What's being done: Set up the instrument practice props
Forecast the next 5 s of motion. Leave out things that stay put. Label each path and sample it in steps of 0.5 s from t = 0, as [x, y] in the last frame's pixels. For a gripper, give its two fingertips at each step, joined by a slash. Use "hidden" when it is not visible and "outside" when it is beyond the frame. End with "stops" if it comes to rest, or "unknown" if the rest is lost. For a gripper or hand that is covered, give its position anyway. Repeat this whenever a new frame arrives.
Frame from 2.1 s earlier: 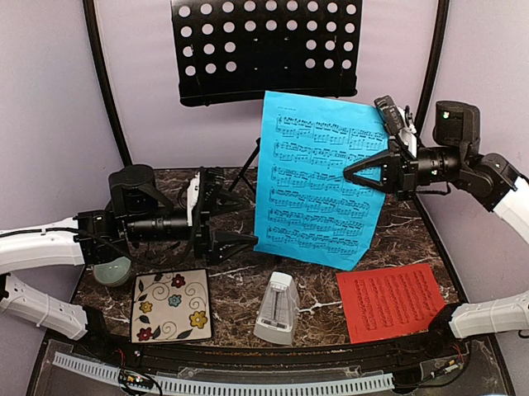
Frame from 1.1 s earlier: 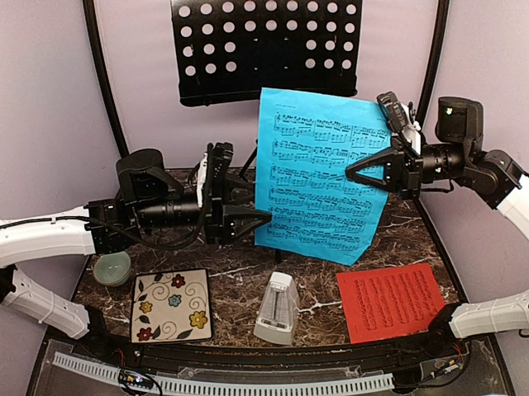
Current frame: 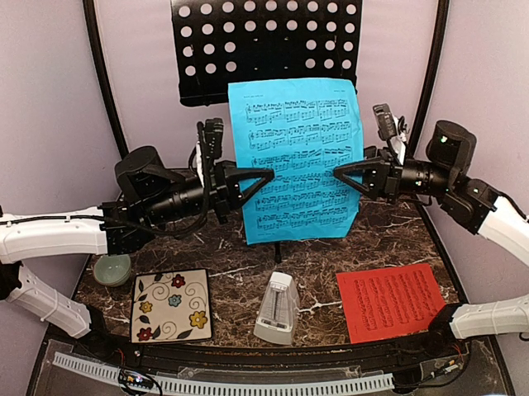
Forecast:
blue sheet music: [298, 158] [310, 111] [316, 64] [287, 27] [263, 27] [261, 20] [255, 27] [254, 29] [251, 26] [240, 29] [231, 31]
robot's left gripper: [272, 172]/[272, 172] [263, 149]/[273, 161] [187, 91]/[202, 95] [174, 72]/[187, 72] [189, 69]/[200, 69] [190, 63]/[197, 63] [192, 66]/[199, 66] [198, 65]/[199, 65] stops
robot's right gripper: [334, 172]/[334, 164] [345, 128]/[345, 128] [349, 59]/[349, 59] [325, 5]/[325, 5] [295, 19]/[295, 19] [293, 11]/[293, 11] [286, 18]/[286, 18] [284, 21]/[284, 21] [280, 18]/[280, 18] [271, 21]/[272, 21] [261, 23]/[262, 21]

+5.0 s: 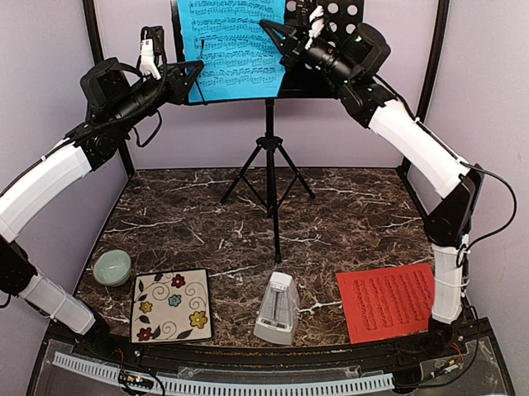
blue sheet music: [231, 31] [227, 33] [227, 33] [228, 34] [229, 50] [229, 55] [228, 52] [225, 58] [220, 65] [212, 77] [211, 83]
robot's left gripper: [202, 64]/[202, 65] [202, 65]/[203, 65] [200, 67]/[212, 68] [174, 66]/[199, 69] [164, 73]/[186, 78] [181, 74]/[197, 82] [187, 76]/[199, 81] [186, 73]/[200, 80] [171, 83]/[189, 91] [165, 111]/[183, 119] [184, 151]/[204, 164]
robot's right gripper: [261, 23]/[262, 21] [257, 22]/[257, 22] [258, 20]/[259, 19] [258, 21]/[265, 14] [258, 22]/[271, 12] [264, 16]/[275, 8] [265, 15]/[276, 8] [264, 16]/[277, 8] [253, 39]/[279, 20] [263, 67]/[294, 42] [280, 95]/[311, 72]

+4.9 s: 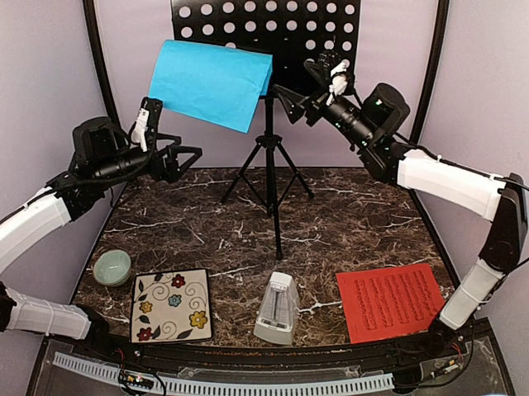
red sheet music: [392, 302] [392, 302] [392, 302] [392, 302] [391, 299] [378, 287] [374, 284] [374, 284] [371, 282] [365, 279] [365, 267]
robot's left gripper: [180, 140]/[200, 151] [197, 173]/[217, 191] [243, 197]/[261, 223] [265, 192]/[283, 220] [267, 195]/[285, 222] [272, 199]/[289, 226] [278, 198]/[295, 224] stops
robot's right gripper: [274, 88]/[304, 64] [297, 110]/[327, 95] [320, 189]/[350, 187] [372, 242]/[402, 254] [373, 258]/[402, 268] [335, 250]/[359, 251] [340, 230]/[362, 229] [341, 247]/[355, 246] [339, 292]/[345, 292] [319, 275]/[320, 275] [335, 194]/[339, 196]

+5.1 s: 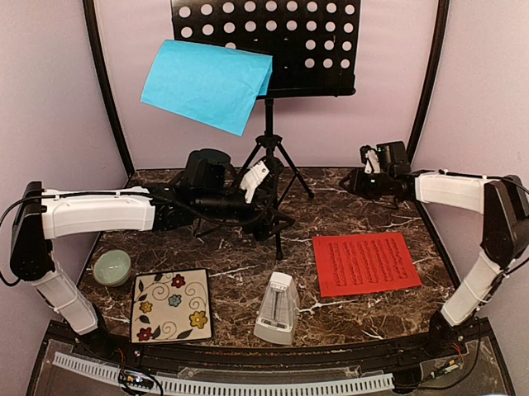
red sheet music: [365, 263] [365, 263] [365, 263] [365, 257] [365, 251] [365, 251] [358, 255] [352, 258] [349, 259] [349, 259] [356, 258]
robot's right gripper: [340, 184]/[348, 187] [326, 262]/[332, 262] [329, 285]/[333, 285] [322, 232]/[326, 233] [390, 205]/[403, 212] [397, 229]/[411, 238] [384, 254]/[399, 266] [360, 236]/[382, 242] [320, 228]/[339, 223] [300, 246]/[317, 236] [313, 230]/[331, 224]

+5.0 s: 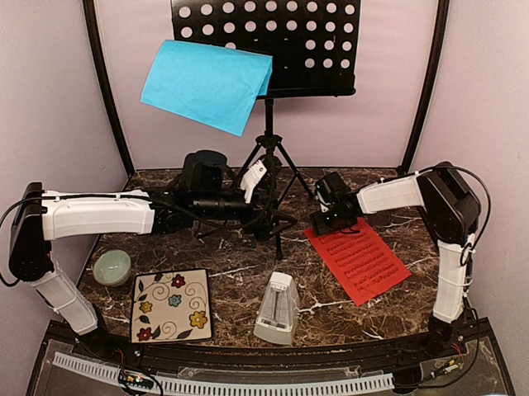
red sheet music: [357, 257] [372, 254] [372, 254] [372, 254] [372, 254] [372, 254] [372, 254] [372, 254] [372, 254] [375, 251] [375, 242]
robot's left gripper: [279, 196]/[296, 222] [276, 191]/[293, 217] [265, 188]/[285, 213] [248, 185]/[270, 205] [244, 189]/[266, 208] [238, 191]/[259, 208] [229, 194]/[250, 210] [228, 185]/[250, 201] [226, 182]/[248, 198] [228, 182]/[250, 199] [243, 188]/[264, 204]
robot's right gripper: [316, 228]/[335, 222] [339, 206]/[358, 205] [345, 178]/[369, 178] [346, 188]/[374, 190] [340, 185]/[367, 189] [332, 196]/[357, 197] [316, 218]/[339, 213] [331, 221]/[348, 219] [331, 220]/[341, 219] [337, 219]/[337, 219] [346, 194]/[346, 194]

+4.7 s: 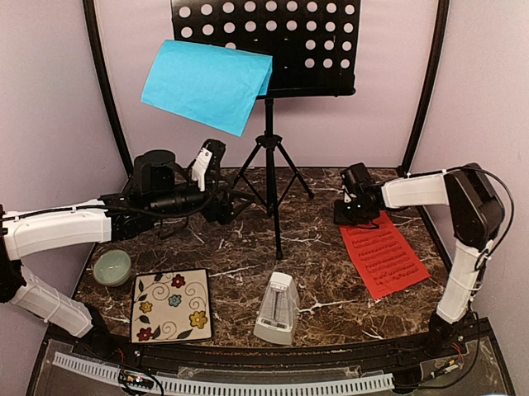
red sheet music: [383, 252] [368, 233] [351, 206] [342, 199] [339, 173] [313, 88] [283, 38] [280, 28] [282, 21] [285, 23] [292, 26]
robot's left gripper: [234, 183]/[254, 199] [257, 189]/[279, 208] [294, 191]/[322, 213] [314, 181]/[334, 199] [325, 168]/[325, 169] [280, 73]/[281, 73] [244, 14]/[244, 14] [245, 8]/[245, 8] [246, 2]/[246, 2] [247, 4]/[247, 4] [258, 4]/[258, 4]
robot's right gripper: [341, 218]/[341, 218] [342, 182]/[343, 182] [351, 152]/[351, 152] [349, 147]/[349, 147] [336, 128]/[342, 129] [363, 76]/[389, 81] [359, 47]/[381, 54] [330, 48]/[349, 51] [332, 54]/[336, 54] [336, 55]/[337, 55] [337, 55]/[338, 55]

